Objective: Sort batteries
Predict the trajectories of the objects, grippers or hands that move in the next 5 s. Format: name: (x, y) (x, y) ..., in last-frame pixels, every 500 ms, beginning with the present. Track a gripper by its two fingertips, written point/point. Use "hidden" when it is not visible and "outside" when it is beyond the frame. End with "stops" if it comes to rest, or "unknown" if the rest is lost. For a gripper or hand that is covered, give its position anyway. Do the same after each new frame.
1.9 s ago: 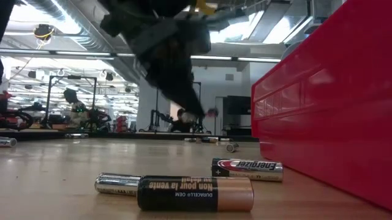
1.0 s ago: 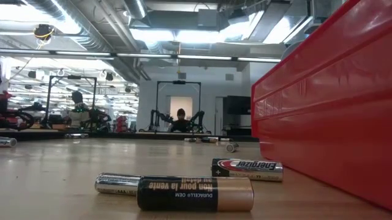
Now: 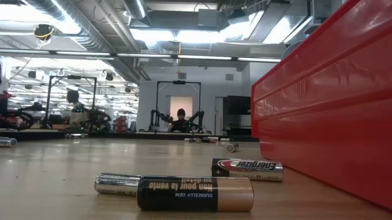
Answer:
robot's left gripper: outside outside outside outside (171, 32)/(167, 6) (144, 69)/(126, 46) (122, 108)/(97, 89) (123, 107)/(100, 87) (126, 105)/(101, 85) (200, 78)/(181, 61) (239, 133)/(237, 132)

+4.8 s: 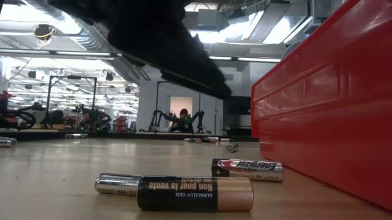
Energizer AA battery: (247, 170) (247, 170) (222, 161) (134, 128) hidden hidden hidden hidden hidden hidden hidden
robot's left gripper: (228, 97)/(221, 85) (249, 172)/(249, 183) (205, 182)/(203, 184) (122, 107)/(118, 108) (145, 13)/(144, 10) outside outside outside outside outside outside

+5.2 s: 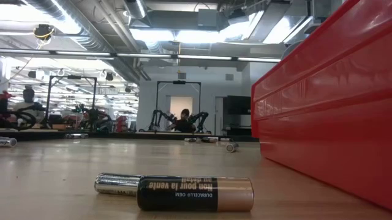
robot's left gripper: outside outside (114, 38)/(110, 20) (114, 38)/(110, 19) (114, 38)/(110, 19) (114, 38)/(110, 19) (117, 42)/(104, 22) (161, 64)/(157, 49) (181, 59)/(184, 42) (213, 78)/(224, 68) (217, 123)/(229, 120)

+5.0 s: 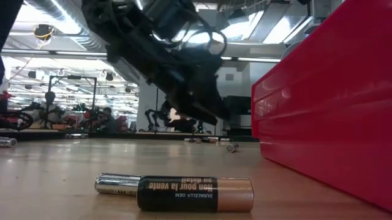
silver and black battery: (232, 147) (232, 147) (229, 147) (225, 147) (224, 147) (223, 147) (223, 148) hidden hidden hidden hidden
robot's left gripper: (217, 123)/(229, 120) (221, 129)/(236, 127) (221, 147)/(237, 149) (211, 155)/(224, 157) (208, 167)/(212, 167) (206, 170)/(216, 169) (201, 175)/(205, 175) (199, 108)/(201, 106) outside outside outside

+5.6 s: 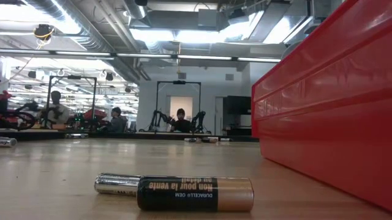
robot's left gripper: outside outside outside outside outside outside (163, 3)/outside (152, 27)/(153, 4) (152, 45)/(154, 26) (159, 36)/(159, 15) (155, 31)/(154, 7)

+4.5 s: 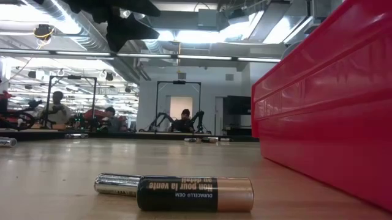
silver AAA battery: (135, 186) (135, 186) (135, 186) (135, 186) (135, 186) (135, 186) (135, 186) (146, 187) (154, 189) (152, 184) (164, 135)
black and copper Duracell battery: (195, 194) (195, 194) (195, 194) (195, 194) (195, 194) (195, 194) (195, 194) (202, 207) (206, 216) hidden hidden
robot's left gripper: (159, 36)/(159, 15) (155, 31)/(154, 7) (151, 26)/outside (139, 29)/(129, 0) (143, 49)/(125, 21) (157, 131)/(115, 133) (144, 177)/(102, 195) (118, 206)/(108, 211) outside (108, 215)/(102, 218) (147, 142)/(145, 142)
robot's right gripper: outside outside outside outside outside/(368, 4) outside outside outside outside outside outside

